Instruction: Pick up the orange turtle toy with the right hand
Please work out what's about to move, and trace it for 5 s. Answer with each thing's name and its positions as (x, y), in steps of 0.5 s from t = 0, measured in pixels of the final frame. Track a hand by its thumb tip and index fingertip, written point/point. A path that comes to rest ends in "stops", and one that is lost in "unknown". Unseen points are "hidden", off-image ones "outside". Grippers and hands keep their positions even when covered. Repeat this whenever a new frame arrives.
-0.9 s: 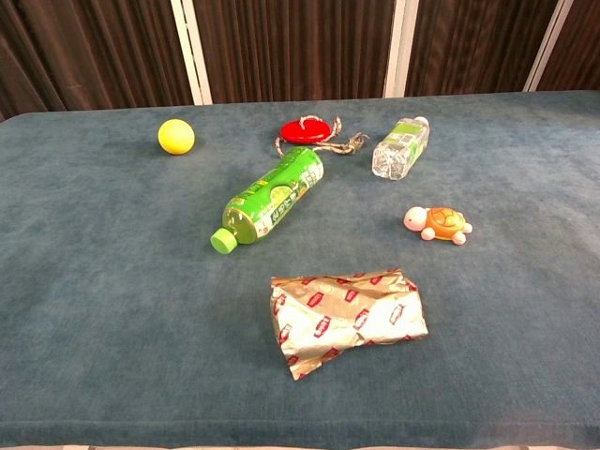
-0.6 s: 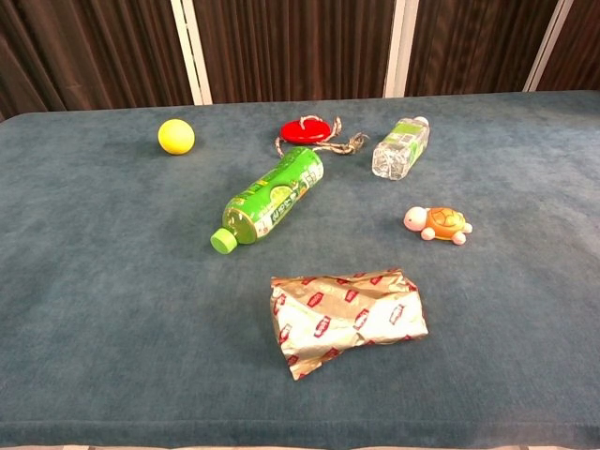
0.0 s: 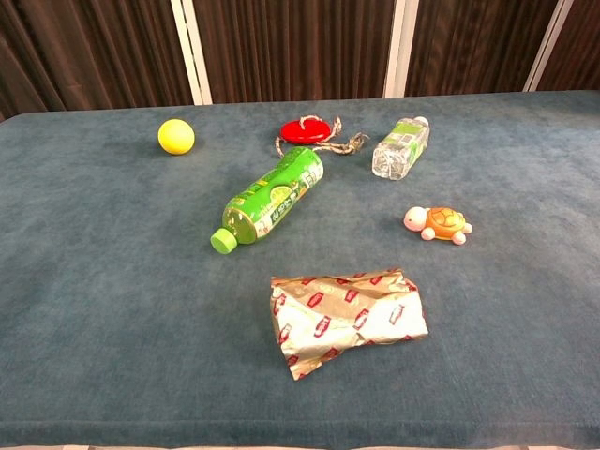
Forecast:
orange turtle toy: (439, 224) (439, 224) (439, 224) (439, 224) (445, 226) (462, 222) (475, 220) (492, 238) (508, 239) (508, 239) (520, 243)
right robot hand: outside (531, 202)/(503, 141) (467, 229)/(447, 179) (441, 242)/(431, 204) (429, 240)/(435, 211) (436, 236)/(452, 208) (454, 233)/(465, 199) (510, 251)/(490, 197) (533, 253)/(508, 193) (519, 263)/(502, 209) (507, 265)/(509, 225)

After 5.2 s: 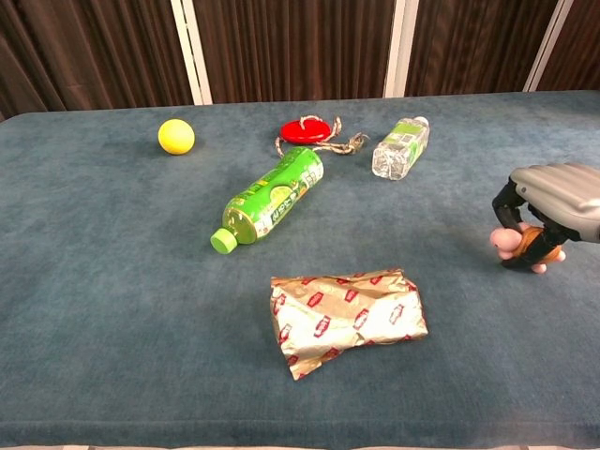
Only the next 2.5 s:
orange turtle toy: (529, 246) (542, 231) (571, 223) (579, 215) (523, 198) (484, 173)
right robot hand: (502, 263)/(515, 232) (499, 238)/(536, 220) (540, 240)/(546, 191) (576, 196)/(570, 126) (572, 121)/(598, 65) (577, 112)/(598, 58)

